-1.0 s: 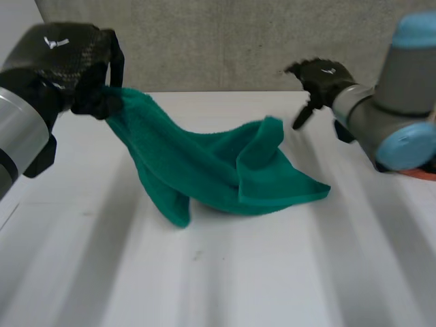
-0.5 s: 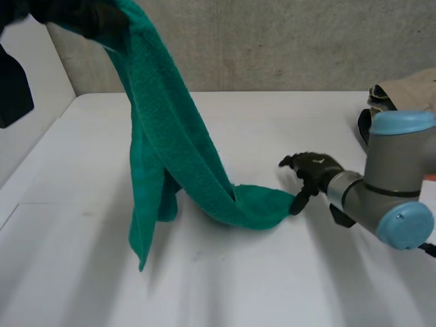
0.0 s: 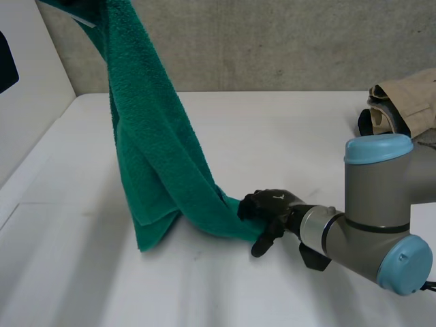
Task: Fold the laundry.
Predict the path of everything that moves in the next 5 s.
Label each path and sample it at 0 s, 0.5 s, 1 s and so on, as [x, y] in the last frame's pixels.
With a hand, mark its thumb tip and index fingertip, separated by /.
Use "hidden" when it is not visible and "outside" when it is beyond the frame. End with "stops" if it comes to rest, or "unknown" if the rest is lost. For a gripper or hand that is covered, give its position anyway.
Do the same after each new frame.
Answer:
green towel: [165, 142] [201, 194] [222, 215] [216, 214] [214, 201] [216, 177] [218, 164] [221, 149] [219, 159] [220, 164] [220, 162]
left robot hand: outside [111, 126]/[110, 101] [123, 206]/[133, 170] [93, 209]/[109, 173] [104, 185]/[119, 158] [104, 142]/[111, 131] [101, 159]/[107, 146] [95, 169]/[102, 156] [94, 198]/[102, 177] [80, 223]/[99, 190] [87, 211]/[105, 189]
right robot hand: [256, 253]/[241, 215] [307, 179]/[290, 156] [314, 189]/[286, 153] [325, 213]/[305, 180] [314, 171]/[300, 146] [320, 140]/[310, 125] [320, 168]/[313, 153] [327, 188]/[323, 174] [343, 190]/[335, 175] [342, 196]/[333, 181] [345, 196]/[337, 181]

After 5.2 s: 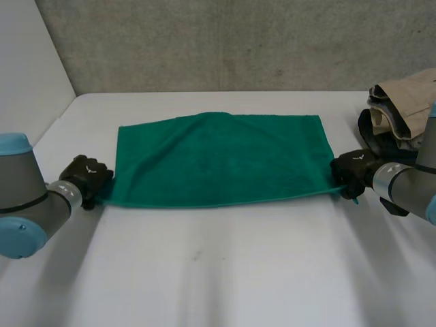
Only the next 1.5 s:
green towel: [221, 161] [217, 157] [205, 106] [203, 37]
left robot hand: [90, 206]/[107, 189] [66, 164]/[75, 147] [31, 117]/[40, 97] outside
right robot hand: [346, 196]/[338, 181] [367, 157]/[357, 145] [391, 112]/[379, 102] outside

